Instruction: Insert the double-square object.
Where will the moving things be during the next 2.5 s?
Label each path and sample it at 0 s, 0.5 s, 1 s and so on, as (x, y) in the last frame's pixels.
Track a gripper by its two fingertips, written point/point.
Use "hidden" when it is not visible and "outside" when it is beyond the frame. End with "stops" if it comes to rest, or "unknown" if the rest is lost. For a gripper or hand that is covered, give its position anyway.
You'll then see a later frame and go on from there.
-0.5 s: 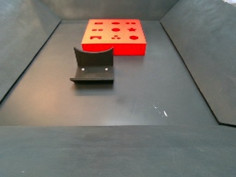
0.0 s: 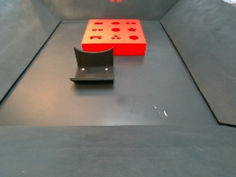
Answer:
red double-square peg: (116, 0) (109, 7) (101, 11) (97, 13) (96, 16) (97, 16)
robot gripper: outside (103, 2)/(116, 2) (94, 8)/(108, 8) (89, 10)/(103, 10) (88, 12)/(102, 12) (90, 13)/(104, 13)

